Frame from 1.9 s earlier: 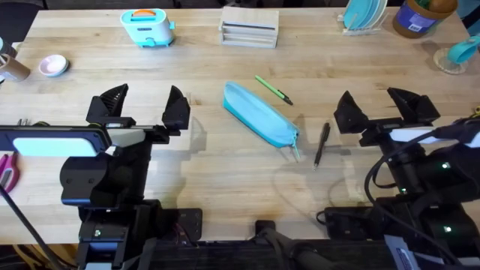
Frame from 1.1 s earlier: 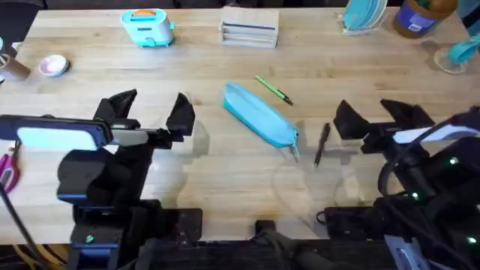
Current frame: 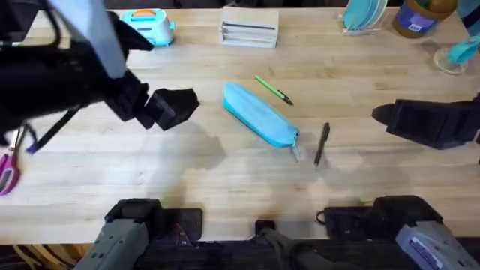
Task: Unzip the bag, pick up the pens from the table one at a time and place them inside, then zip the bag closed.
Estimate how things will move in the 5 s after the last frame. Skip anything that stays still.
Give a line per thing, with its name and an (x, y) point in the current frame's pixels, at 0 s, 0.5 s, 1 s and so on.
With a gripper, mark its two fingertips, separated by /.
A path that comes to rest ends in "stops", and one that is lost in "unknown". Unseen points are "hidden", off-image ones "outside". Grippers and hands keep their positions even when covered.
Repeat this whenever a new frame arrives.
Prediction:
robot's left gripper: (157, 46)/(194, 86) (192, 31)/(203, 77) (220, 56)/(220, 95) (232, 61)/(230, 99) (242, 67)/(240, 101) (240, 69)/(239, 102) (239, 87)/(239, 87) stops
robot's right gripper: (379, 106)/(420, 106) (382, 91)/(426, 87) (381, 96)/(424, 93) (380, 98)/(424, 95) (381, 97)/(423, 96) (381, 97)/(424, 95) (380, 94)/(420, 95) (357, 132)/(391, 135) (320, 147)/(348, 149) (297, 146)/(325, 142) (280, 144)/(311, 137)

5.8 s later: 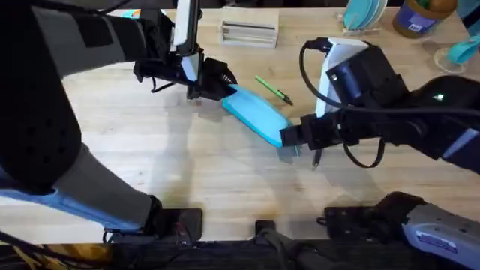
robot's left gripper: (239, 87)/(239, 87) (239, 87)/(239, 87) (239, 86)/(239, 87) (238, 87)/(238, 87) (239, 87)/(239, 87) (236, 85)/(236, 85) (237, 85)/(237, 85) (237, 85)/(237, 85) (238, 69)/(237, 102) (214, 59)/(218, 95) (193, 51)/(201, 92)
robot's right gripper: (287, 140)/(298, 137) (292, 139)/(293, 139) (292, 121)/(292, 121) (288, 113)/(288, 113) (261, 92)/(261, 92) (226, 74)/(226, 74) (220, 70)/(238, 67) (259, 44)/(296, 31) (278, 41)/(320, 26) (287, 43)/(311, 33) (269, 81)/(269, 80)

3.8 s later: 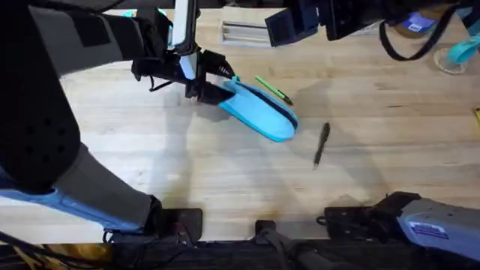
robot's left gripper: (237, 78)/(237, 92) (235, 71)/(235, 104) (194, 49)/(202, 90) stops
robot's right gripper: (275, 31)/(318, 16) (280, 45)/(320, 28) (284, 64)/(284, 63) (261, 95)/(261, 95) (255, 93)/(256, 93) (254, 103)/(254, 102) (241, 114)/(265, 93) (245, 106)/(272, 84) (300, 76)/(344, 60) (331, 103)/(379, 104) (321, 121)/(357, 137)

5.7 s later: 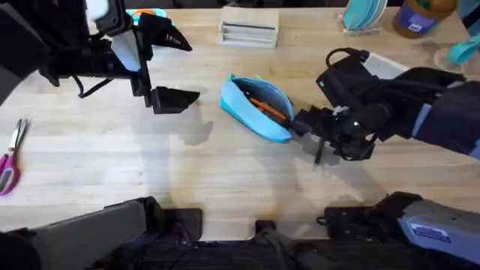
black pen: (322, 145) (322, 145) (322, 145) (325, 143) (326, 120) (301, 89) (275, 99) (266, 109) (265, 113) stops
robot's right gripper: (305, 133)/(337, 150) (309, 142)/(341, 160) (313, 148)/(336, 162) (323, 155)/(323, 155) (327, 126)/(328, 126) (300, 93)/(300, 93) (280, 110)/(280, 110) (275, 121)/(276, 119) (262, 125)/(280, 98) (276, 72)/(306, 53) (294, 69)/(322, 65)

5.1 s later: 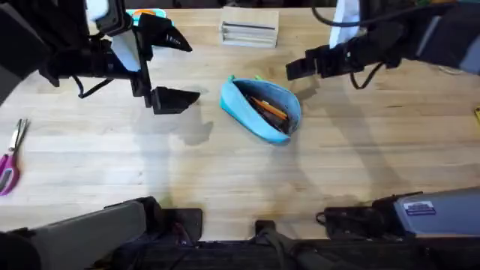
green pen: (274, 90) (274, 90) (276, 88) (282, 82) (293, 71) (305, 60) (305, 69) (286, 103) (275, 107) (267, 110) (267, 106)
robot's right gripper: (290, 75)/(317, 70) (272, 86)/(298, 76) (272, 92)/(295, 82) (287, 84)/(288, 83) (289, 86)/(290, 86) (312, 57)/(312, 57) (309, 82)/(310, 82) (288, 108)/(288, 107) (271, 106)/(271, 106) (262, 114)/(270, 99) (259, 108)/(274, 81)

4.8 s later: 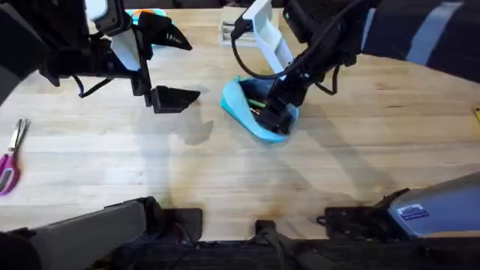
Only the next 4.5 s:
robot's left gripper: (192, 48)/(201, 89) (191, 44)/(200, 85) (203, 63)/(209, 93) (206, 68)/(212, 96) (206, 68)/(212, 96) (206, 68)/(212, 96) (206, 68)/(212, 96) (206, 68)/(212, 96) (206, 66)/(212, 94) (213, 67)/(218, 96)
robot's right gripper: (260, 119)/(273, 95) (251, 71)/(272, 43) (238, 53)/(267, 38) (225, 67)/(253, 64) (211, 76)/(240, 77) (207, 74)/(228, 76) (219, 77)/(231, 78) (226, 79)/(226, 79) (226, 73)/(226, 73) (229, 71)/(229, 71)

